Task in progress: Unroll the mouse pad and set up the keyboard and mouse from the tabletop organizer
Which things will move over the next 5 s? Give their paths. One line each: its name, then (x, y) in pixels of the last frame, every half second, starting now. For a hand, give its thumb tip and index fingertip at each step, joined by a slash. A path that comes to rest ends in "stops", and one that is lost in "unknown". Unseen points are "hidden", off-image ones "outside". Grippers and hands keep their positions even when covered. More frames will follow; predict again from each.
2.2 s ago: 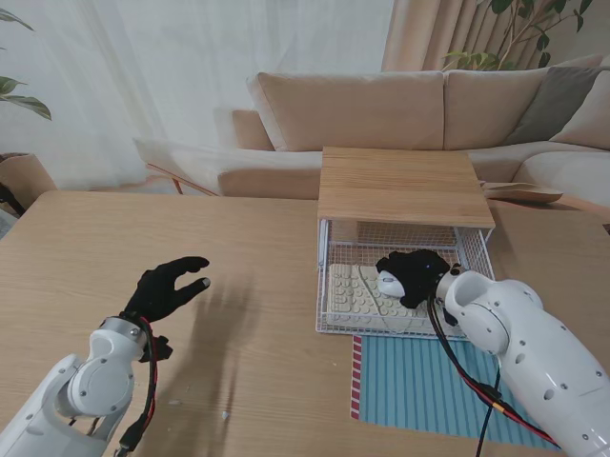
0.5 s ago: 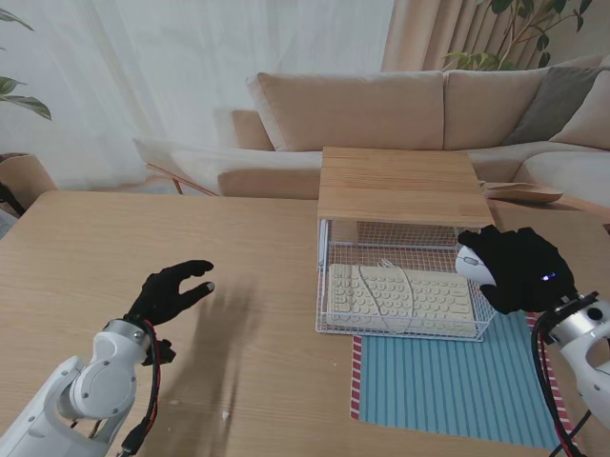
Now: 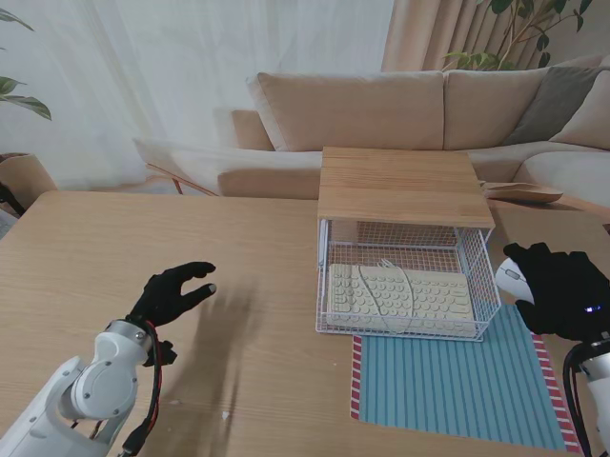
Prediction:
white computer mouse: (527, 289) (548, 313) (534, 328) (519, 343) (513, 350) (513, 355) (513, 356) (513, 356) hidden hidden hidden
left hand: (213, 288)/(213, 268) (214, 288)/(214, 268) (215, 289)/(215, 269) (216, 289)/(216, 269) (216, 290)/(216, 270) (215, 289)/(215, 269) (225, 296)/(222, 257) (259, 310)/(264, 248) (296, 313)/(307, 247) (318, 317)/(330, 255) (330, 314)/(343, 257)
right hand: (518, 304)/(505, 250) (536, 327)/(534, 274) (521, 342)/(524, 291) (505, 359)/(514, 308) (498, 364)/(510, 317) (498, 367)/(511, 322) (499, 350)/(512, 304) (472, 320)/(476, 273) (420, 299)/(413, 255) (390, 294)/(380, 258) (376, 286)/(368, 256)

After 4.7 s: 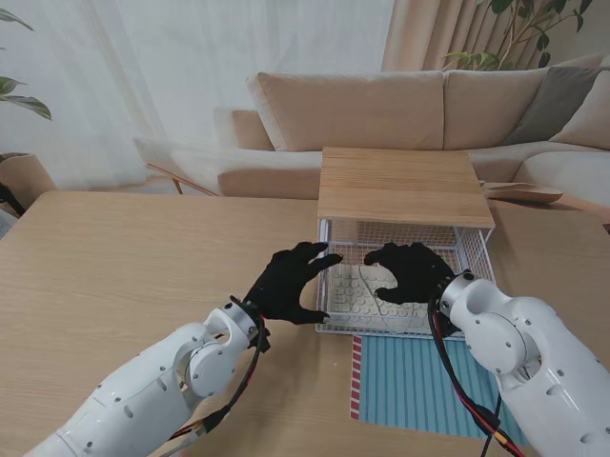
left hand: (328, 318)/(341, 258) (331, 311)/(344, 257) (333, 309)/(345, 258) stops
right hand: (376, 292)/(365, 260) (376, 281)/(370, 253) (372, 274)/(372, 252) (367, 273)/(373, 255) (364, 272)/(374, 259) (364, 269)/(376, 260) (368, 268)/(377, 259) (373, 274)/(374, 260) (377, 285)/(368, 262) stops

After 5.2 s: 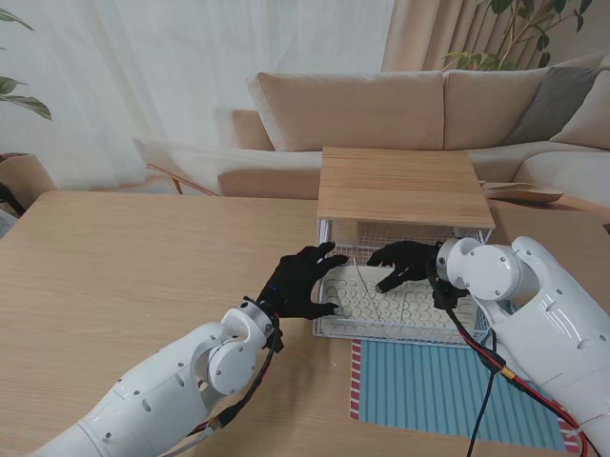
cream wired keyboard: (398, 304) (399, 305) (399, 306) (397, 308) (397, 307) (397, 304) (399, 296) (402, 286) (405, 270) (407, 263) (408, 256)
left hand: (337, 309)/(347, 259) (337, 309)/(346, 258) (337, 309)/(345, 257) (336, 309)/(343, 256) (326, 302)/(329, 241) (302, 293)/(298, 234) (297, 291)/(291, 233) (291, 287)/(284, 230) (271, 288)/(261, 230) (256, 285)/(243, 230) (246, 283)/(232, 230)
right hand: (377, 289)/(368, 265) (380, 294)/(370, 267) (381, 300)/(370, 270) (380, 303)/(369, 270) (380, 304)/(369, 270) (382, 301)/(370, 268) (384, 294)/(372, 261) (386, 284)/(372, 253) (390, 269)/(375, 237) (391, 261)/(376, 229) (393, 255)/(378, 221)

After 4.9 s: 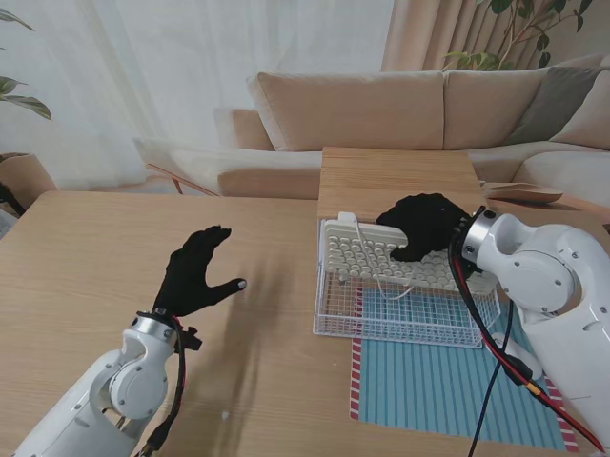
cream wired keyboard: (408, 257) (405, 253) (395, 247) (370, 253) (345, 280) (320, 316) (300, 339) (288, 355) (284, 361) stops
left hand: (244, 284)/(230, 230) (254, 277)/(242, 225) (240, 268)/(225, 216) (204, 259)/(184, 209) (197, 260)/(176, 211) (195, 258)/(173, 211) (189, 256)/(165, 209) (169, 248)/(142, 202) (158, 244)/(129, 198) (153, 243)/(123, 198) (150, 243)/(119, 197)
right hand: (392, 255)/(376, 223) (392, 251)/(377, 217) (384, 246)/(368, 211) (360, 253)/(340, 217) (336, 281)/(314, 243) (311, 318)/(285, 279) (286, 340)/(263, 300) (273, 355)/(251, 315) (268, 360)/(247, 322) stops

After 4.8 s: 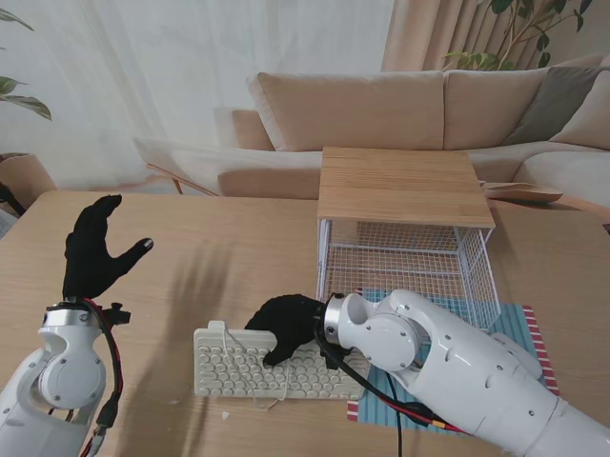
cream wired keyboard: (282, 365) (283, 355) (284, 348) (285, 349) (286, 352) (285, 358) (279, 375) stops
left hand: (151, 243)/(120, 197) (148, 243)/(117, 197) (147, 243)/(114, 197) (146, 243)/(113, 197) (144, 242)/(111, 197) (143, 242)/(109, 196) (141, 241)/(108, 196) (149, 244)/(118, 199) (169, 252)/(143, 207) (194, 264)/(173, 220) (209, 273)/(192, 231)
right hand: (265, 362)/(246, 328) (264, 351)/(250, 318) (264, 342)/(253, 310) (262, 339)/(252, 308) (260, 340)/(251, 307) (260, 339)/(256, 309) (261, 342)/(257, 318) (260, 328)/(253, 299) (271, 303)/(262, 263) (305, 297)/(299, 249) (344, 328)/(339, 283)

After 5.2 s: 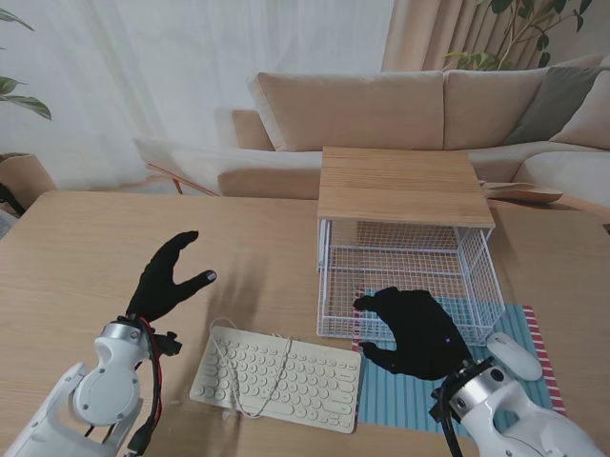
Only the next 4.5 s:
white wire drawer: (405, 291) (405, 291) (405, 291) (402, 284) (401, 268) (399, 252) (397, 242) stops
left hand: (213, 275)/(197, 233) (213, 275)/(197, 236) (218, 280)/(205, 244) (221, 282)/(208, 247) (221, 283)/(208, 248) (222, 283)/(209, 249) (222, 285)/(210, 251) (221, 286)/(210, 254) (222, 288)/(213, 255) (225, 290)/(216, 257)
right hand: (359, 347)/(355, 305) (371, 376)/(367, 340) (378, 376)/(375, 343) (378, 366)/(378, 337) (380, 343)/(379, 316) (381, 314)/(381, 290) (381, 294)/(381, 271) (379, 285)/(379, 262) (374, 288)/(372, 262) (348, 293)/(350, 261)

